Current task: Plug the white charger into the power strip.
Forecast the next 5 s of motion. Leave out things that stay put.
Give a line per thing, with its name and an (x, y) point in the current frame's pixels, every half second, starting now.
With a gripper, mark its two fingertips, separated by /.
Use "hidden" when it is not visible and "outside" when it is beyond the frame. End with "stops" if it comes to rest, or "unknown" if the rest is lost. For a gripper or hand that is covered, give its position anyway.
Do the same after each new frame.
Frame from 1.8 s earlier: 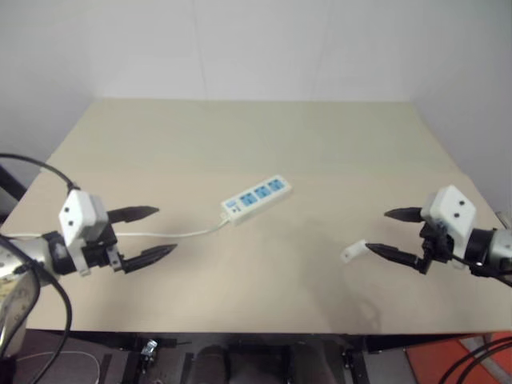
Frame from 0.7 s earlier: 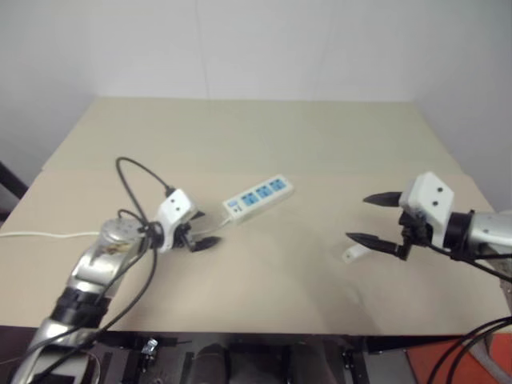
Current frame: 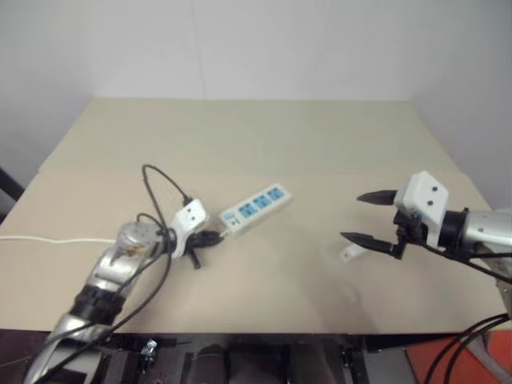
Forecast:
white power strip with blue sockets: (255, 209) (254, 229) (253, 236) (252, 236) (254, 236) (263, 250) (268, 262) (268, 265) (266, 265) stops
white charger: (354, 251) (354, 251) (354, 251) (354, 251) (356, 252) (357, 252) (357, 252) (357, 252) hidden (297, 211) (275, 224)
left gripper: (220, 234)/(224, 238) (216, 228)/(225, 254) (222, 226)/(232, 258) (230, 227)/(240, 258) (229, 228)/(240, 257) (236, 238)/(244, 269) (241, 247)/(246, 280) (240, 250)/(245, 283) (238, 251)/(243, 285) stops
right gripper: (356, 198)/(340, 233) (356, 202)/(340, 236) (355, 202)/(338, 237) (353, 199)/(336, 234) (351, 197)/(334, 233) (351, 200)/(341, 238) (354, 208)/(351, 256) (349, 222)/(356, 268) (345, 238)/(355, 261) (313, 220)/(315, 235) (267, 218)/(264, 234)

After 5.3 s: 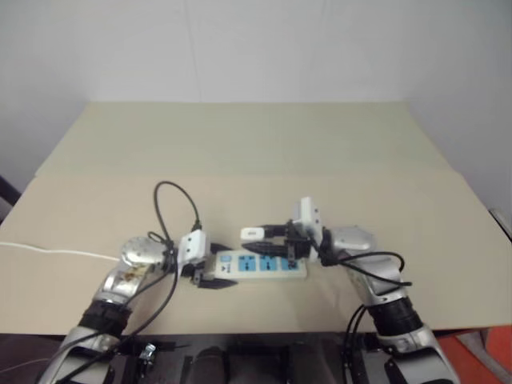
white charger: (253, 238) (246, 245) (236, 245) (236, 245) (241, 245) (245, 248) (247, 250) (245, 250) (248, 252) stops
right gripper: (243, 231)/(241, 246) (237, 239)/(234, 253) (227, 240)/(225, 253) (228, 239)/(225, 253) (232, 239)/(230, 253) (236, 243)/(234, 256) (239, 245)/(236, 258) (237, 244)/(234, 258) (240, 246)/(237, 259) (242, 245)/(239, 261) (249, 240)/(245, 265)

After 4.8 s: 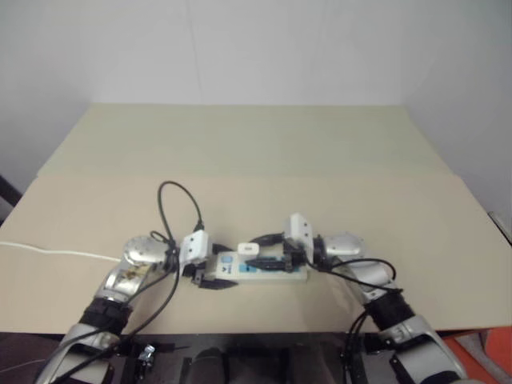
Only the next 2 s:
left gripper: (235, 250)/(239, 284) (234, 250)/(238, 285) (220, 241)/(223, 277) (205, 231)/(208, 269) (200, 228)/(203, 266)
right gripper: (247, 242)/(244, 262) (251, 237)/(247, 270) (284, 229)/(278, 262) (317, 221)/(309, 255) (330, 218)/(321, 250)

